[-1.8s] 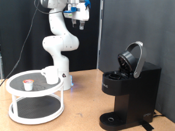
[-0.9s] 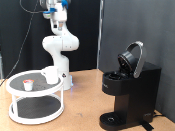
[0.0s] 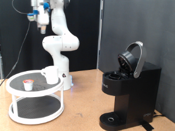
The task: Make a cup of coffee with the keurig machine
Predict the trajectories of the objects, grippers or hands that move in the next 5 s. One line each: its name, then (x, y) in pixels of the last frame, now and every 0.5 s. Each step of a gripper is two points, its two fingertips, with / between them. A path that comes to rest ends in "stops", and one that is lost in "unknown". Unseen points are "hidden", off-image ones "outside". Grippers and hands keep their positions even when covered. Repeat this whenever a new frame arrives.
gripper: (39, 31)/(42, 33) (32, 35)/(34, 37) (32, 37)/(33, 39) (29, 47)/(30, 50) (25, 56)/(26, 60) (24, 64)/(25, 67) (24, 69)/(24, 73) (26, 74)/(26, 78) (27, 77)/(28, 82) (27, 79)/(28, 84) (27, 81)/(27, 86)

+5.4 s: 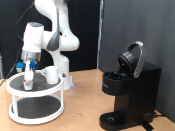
white coffee pod with orange lid: (28, 85) (28, 76) (30, 71) (45, 64) (60, 56) (70, 50) (79, 45) (93, 44) (104, 47) (107, 51) (111, 60)
gripper: (27, 81)/(27, 85) (28, 76)/(28, 79) (28, 69)/(28, 72) (45, 62)/(45, 64) (53, 58)/(54, 60) (66, 51)/(68, 52) (75, 44)/(78, 44) (88, 44)/(92, 45) (100, 47)/(105, 48) (102, 50)/(107, 51) (107, 59)/(112, 61)

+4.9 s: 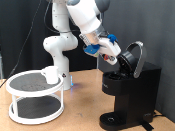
white coffee pod with orange lid: (110, 59) (112, 67) (113, 70) (112, 72) (114, 74) (114, 73) (114, 73) (114, 74) (114, 75) (115, 76) (115, 76)
gripper: (106, 57)/(111, 59) (108, 65)/(113, 67) (109, 69)/(114, 71) (108, 70)/(113, 73) (107, 71)/(114, 75) (107, 66)/(117, 70) (105, 63)/(114, 67) (105, 65)/(115, 70) (105, 67)/(115, 72) (109, 65)/(119, 69) (110, 63)/(120, 67)

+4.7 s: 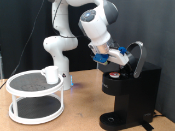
gripper: (110, 63)/(120, 67) (109, 64)/(119, 67) (108, 62)/(118, 65) (106, 51)/(114, 52) (102, 42)/(111, 42) (105, 37)/(113, 36) (120, 28)/(128, 28) (128, 31)/(137, 31) (136, 35)/(146, 36) (143, 37)/(153, 38) (143, 39)/(153, 40)

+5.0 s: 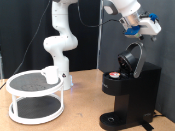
black coffee machine lid with silver handle: (132, 60) (132, 60) (130, 60) (128, 60) (123, 65) (121, 70) (121, 72) stops
gripper: (143, 39)/(153, 40) (143, 41)/(148, 41) (142, 43)/(142, 43) (135, 42)/(135, 42) (118, 49)/(118, 49) (108, 63)/(108, 63) (103, 80)/(103, 80) (105, 86)/(105, 86) (104, 75)/(104, 75) (101, 70)/(101, 70) (99, 65)/(99, 65)

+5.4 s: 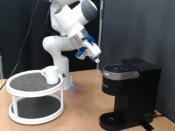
gripper: (97, 62)/(97, 62) (92, 65)/(92, 65) (85, 65)/(85, 65) (81, 67)/(81, 67) (76, 59)/(76, 59) (75, 56)/(75, 56) (66, 53)/(66, 53) (58, 49)/(58, 49) (53, 49)/(53, 49) (48, 51)/(48, 51) (45, 54)/(45, 54)

